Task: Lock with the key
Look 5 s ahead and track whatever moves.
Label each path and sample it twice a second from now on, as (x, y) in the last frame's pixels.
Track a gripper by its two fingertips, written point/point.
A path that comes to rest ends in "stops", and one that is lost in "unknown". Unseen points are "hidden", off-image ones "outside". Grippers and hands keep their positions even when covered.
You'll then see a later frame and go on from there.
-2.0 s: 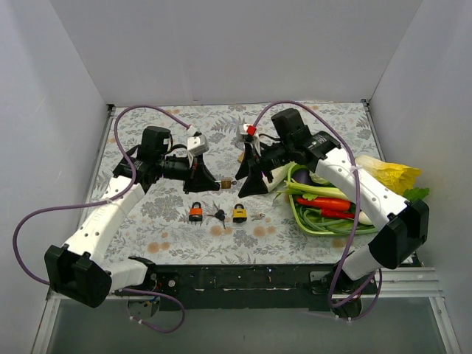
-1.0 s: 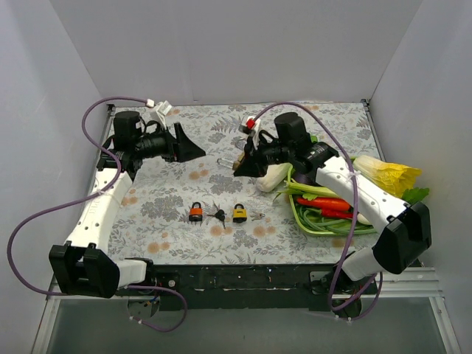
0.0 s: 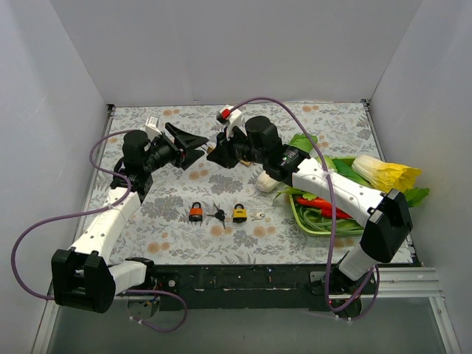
small brass padlock: (208, 148) (207, 148) (204, 151) (205, 154) (205, 156) (206, 158) (204, 155) (195, 153) (194, 168) (185, 186) (165, 199)
small silver key: hidden hidden hidden hidden (215, 163) hidden hidden (215, 179) (219, 189) (205, 196) (180, 206)
robot's left gripper: (204, 151)/(207, 139) (207, 147)/(208, 140) (204, 148)/(205, 143) (203, 151)/(205, 147) (204, 153)/(206, 149) (205, 156)/(207, 152) (203, 156)/(206, 151) (191, 137)/(193, 132) (189, 176)/(194, 173) (189, 183)/(195, 181) (160, 194)/(166, 192)
robot's right gripper: (208, 155)/(209, 154) (208, 155)/(209, 154) (204, 163)/(213, 154) (212, 168)/(216, 162) (212, 169)/(215, 164) (212, 169)/(214, 165) (213, 166)/(213, 166) (216, 188)/(216, 188) (218, 193)/(218, 193) (212, 190)/(212, 190) (179, 211)/(179, 211)

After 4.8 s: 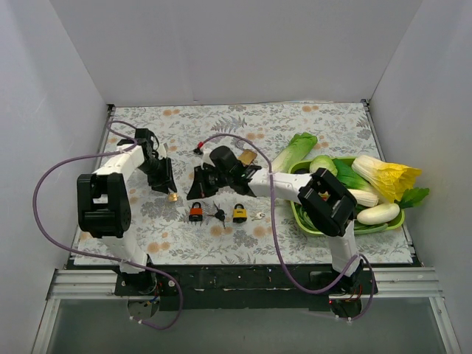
small brass padlock: (171, 194) (158, 205) (158, 211) (160, 214) (163, 215) stops
small silver key: (187, 198) (173, 214) (175, 220) (176, 223) (173, 221) stops
robot's left gripper: (171, 193)/(176, 191) (157, 203)/(162, 202) (157, 209)/(163, 208) (160, 212)/(165, 211) (162, 212)/(167, 212) (162, 213)/(168, 213) (156, 214)/(172, 211) (143, 179)/(164, 174) (143, 158)/(163, 151) (147, 157)/(166, 150) (148, 158)/(167, 151)
robot's right gripper: (188, 197)/(188, 197) (174, 212)/(174, 212) (177, 219)/(177, 219) (177, 222)/(177, 222) (172, 220)/(177, 220) (168, 218)/(178, 218) (165, 220)/(175, 219) (173, 198)/(184, 193) (233, 148)/(246, 135) (247, 163)/(258, 150) (243, 166)/(253, 153)

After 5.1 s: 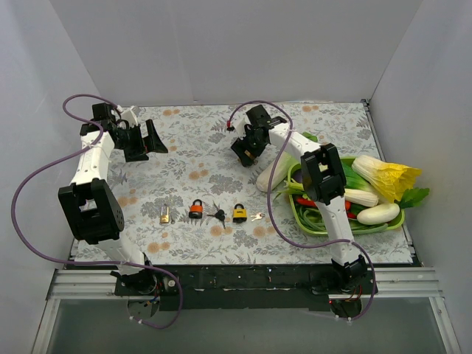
large brass padlock: (245, 151) (240, 154) (236, 156) (225, 164) (211, 177) (208, 181) (208, 185) (211, 182) (213, 177) (215, 174) (217, 175)
long silver key: (255, 161) hidden hidden hidden hidden hidden hidden (229, 184) (231, 178) hidden hidden
robot's left gripper: (149, 158)/(168, 150) (149, 152)/(168, 145) (154, 140)/(171, 140) (177, 156)/(186, 178) (193, 164)/(196, 184) (199, 176)/(200, 188) (201, 183)/(201, 185) (200, 182)/(200, 184) (202, 177)/(202, 179) (204, 177)/(204, 179) (206, 174)/(206, 176)
robot's right gripper: (244, 165)/(253, 153) (243, 165)/(251, 155) (237, 165)/(243, 154) (229, 175)/(232, 163) (219, 186)/(220, 174) (217, 191)/(216, 179) (217, 193)/(216, 181) (226, 179)/(226, 163) (231, 187)/(233, 168) (225, 186)/(224, 168) (221, 182)/(220, 176)

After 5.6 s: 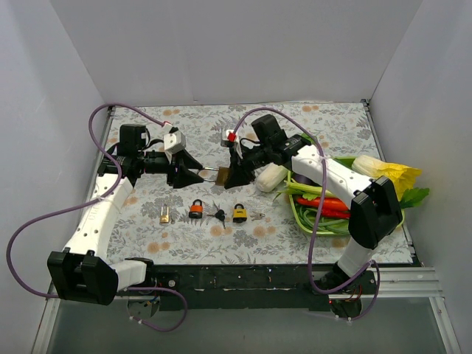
large brass padlock: (218, 176) (218, 176) (218, 177) (218, 179) (221, 182) (224, 187) (225, 193) (214, 176) (212, 148) (204, 150) (197, 152)
robot's left gripper: (203, 168)/(204, 179) (202, 176)/(203, 180) (202, 179)/(203, 181) (203, 182)/(204, 184) (209, 186)/(209, 187) (214, 190)/(214, 191) (217, 198)/(217, 200) (204, 167)/(208, 180) (193, 154)/(203, 149) (193, 159)/(199, 141) (195, 157)/(199, 143)
robot's right gripper: (224, 185)/(224, 182) (225, 185)/(225, 181) (224, 187)/(224, 184) (224, 189)/(224, 186) (225, 193)/(225, 190) (227, 197)/(228, 194) (230, 205)/(230, 202) (217, 187)/(216, 183) (214, 159)/(216, 155) (202, 163)/(204, 160) (191, 164)/(194, 161)

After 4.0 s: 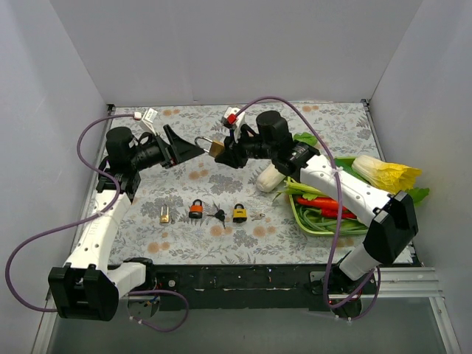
large brass padlock: (212, 148) (205, 150) (197, 152) (189, 155) (189, 158) (189, 160) (181, 155) (169, 147) (147, 169) (120, 203) (120, 211)
long silver key: hidden hidden hidden hidden (202, 167) (202, 168) (203, 171) (204, 176) (205, 178) stops
robot's left gripper: (193, 154)/(204, 149) (193, 158)/(199, 141) (195, 157)/(199, 143) (194, 156)/(198, 144) (191, 159)/(194, 147) (192, 160)/(195, 147) (192, 161)/(195, 148) (180, 154)/(185, 141) (133, 159)/(148, 151) (110, 208)/(128, 206) (115, 219)/(133, 218)
robot's right gripper: (215, 159)/(217, 155) (202, 163)/(205, 160) (191, 165)/(194, 161) (189, 165)/(194, 157) (202, 164)/(207, 153) (202, 169)/(206, 162) (200, 167)/(201, 166) (205, 171)/(205, 171) (209, 180)/(209, 180) stops

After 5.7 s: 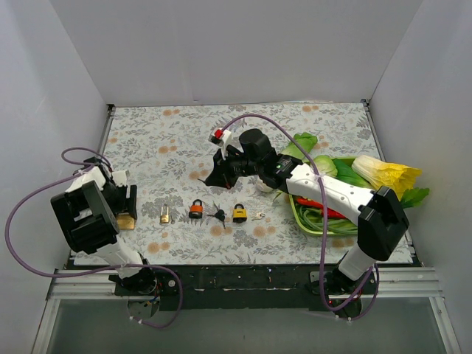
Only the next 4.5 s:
long silver key: (203, 181) (204, 169) (200, 162) (197, 159) (195, 160) (180, 171) (150, 202) (149, 216) stops
robot's left gripper: (118, 219)/(137, 217) (125, 166)/(142, 160) (177, 156)/(183, 148) (192, 158)/(196, 152) (196, 156)/(196, 155) (180, 160)/(181, 159) (149, 201)/(150, 201) (147, 213)/(149, 213) (144, 217)/(153, 215) (134, 168)/(157, 163)
robot's right gripper: (206, 181)/(206, 181) (207, 174)/(207, 174) (204, 161)/(204, 161) (198, 161)/(198, 161) (197, 161)/(197, 161) (198, 171)/(208, 160) (218, 181)/(230, 168) (225, 179)/(238, 167) (225, 180)/(238, 167) (232, 171)/(246, 158)

